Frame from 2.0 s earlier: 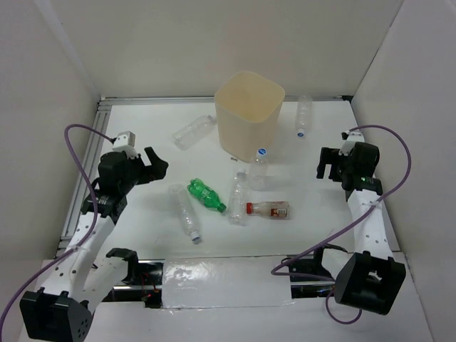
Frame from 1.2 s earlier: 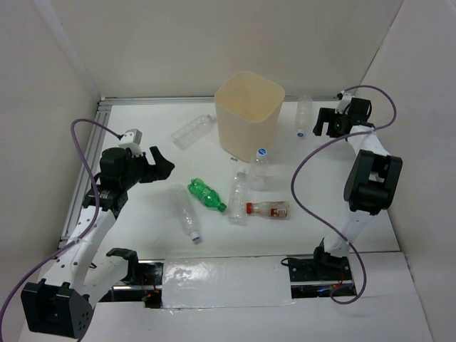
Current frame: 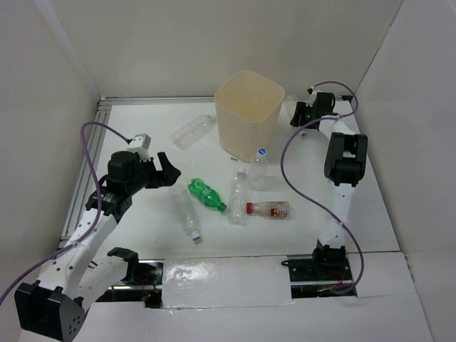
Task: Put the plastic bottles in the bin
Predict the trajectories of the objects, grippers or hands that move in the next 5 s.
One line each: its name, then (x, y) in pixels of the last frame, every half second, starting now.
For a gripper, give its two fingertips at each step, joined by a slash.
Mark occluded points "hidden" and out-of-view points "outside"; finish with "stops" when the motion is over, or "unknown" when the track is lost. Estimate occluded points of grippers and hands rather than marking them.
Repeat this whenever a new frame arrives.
clear bottle with blue cap: (297, 115) (287, 58) (251, 69) (248, 86) (246, 98) hidden hidden hidden hidden hidden hidden
clear bottle with white cap: (193, 131) (193, 131) (193, 131) (193, 131) (193, 131) (193, 131) (194, 132) (176, 104) (216, 64) (248, 76) hidden
robot's left gripper: (159, 173)/(180, 171) (166, 171)/(186, 171) (166, 172)/(186, 173) (166, 170)/(186, 171) (165, 145)/(185, 149) (177, 125)/(195, 132) (184, 129)/(200, 138) (172, 126)/(183, 128) (205, 68)/(216, 73) (245, 81)/(262, 85) (231, 79)/(254, 84)
robot's right gripper: (292, 123)/(303, 124) (301, 71)/(316, 59) (269, 86)/(277, 70) (271, 90)/(272, 72) (276, 101)/(271, 75) (310, 94)/(321, 80) (300, 142)/(320, 125) (297, 149)/(304, 142) (286, 171)/(301, 158) (280, 182)/(292, 168) (262, 177)/(274, 163)

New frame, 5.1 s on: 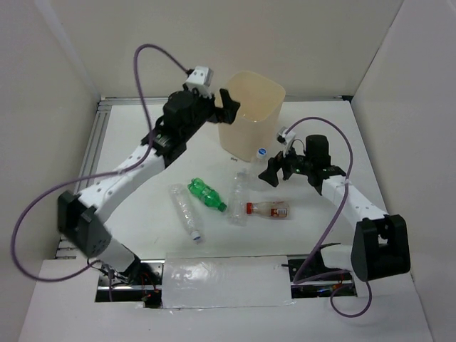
clear bottle with blue and white cap: (259, 170) (258, 170) (252, 156) (245, 101) (250, 104) stops
slim clear bottle: (185, 212) (185, 212) (187, 212) (187, 212) (187, 212) (194, 203) (233, 98) hidden hidden hidden hidden
labelled bottle with red cap: (269, 209) (269, 209) (269, 209) (269, 209) (269, 209) (270, 209) (270, 209) (270, 209) (270, 209) (266, 184) (257, 88)
robot's left gripper: (215, 98)/(239, 103) (169, 198)/(191, 194) (171, 221)/(194, 214) (172, 215)/(194, 206) (175, 215)/(196, 208) (189, 208)/(198, 206) (227, 100)/(238, 99) (240, 78)/(257, 76) (226, 93)/(251, 95) (182, 183)/(205, 180) (189, 202)/(209, 192)
robot's right gripper: (258, 175)/(271, 161) (251, 172)/(261, 160) (248, 159)/(250, 145) (240, 100)/(247, 84) (247, 95)/(262, 77) (270, 160)/(271, 153) (278, 211)/(279, 190) (278, 211)/(282, 189) (273, 220)/(273, 199) (270, 192)/(269, 183) (253, 85)/(260, 74)

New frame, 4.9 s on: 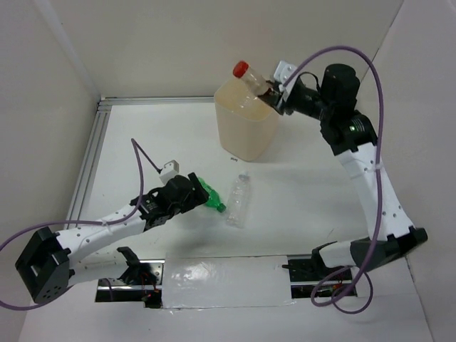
labelled bottle with red cap: (259, 85) (245, 99) (247, 110) (250, 112) (250, 112) (254, 109) (254, 109) hidden (254, 109) stops
green bottle: (207, 194) (207, 195) (215, 169) (230, 122) (248, 76) (240, 101) stops
ribbed clear bottle with white cap: (239, 199) (239, 199) (241, 199) (245, 199) (248, 198) (245, 199) (244, 199) (220, 139) (239, 79) (251, 83) (249, 86)
robot's left gripper: (187, 203)/(207, 193) (197, 195)/(216, 184) (201, 197)/(216, 190) (221, 130)/(239, 128) (238, 71)/(257, 67) (224, 85)/(250, 84) (175, 169)/(199, 170) (174, 201)/(197, 201) (181, 199)/(204, 200) stops
robot's right gripper: (259, 96)/(265, 83) (248, 99)/(263, 82) (271, 119)/(286, 97) (274, 192)/(287, 172) (271, 190)/(284, 174) (259, 193)/(269, 177) (245, 207)/(252, 192) (226, 163)/(229, 152) (242, 80)/(251, 68) (252, 99)/(264, 77) (255, 98)/(268, 74)

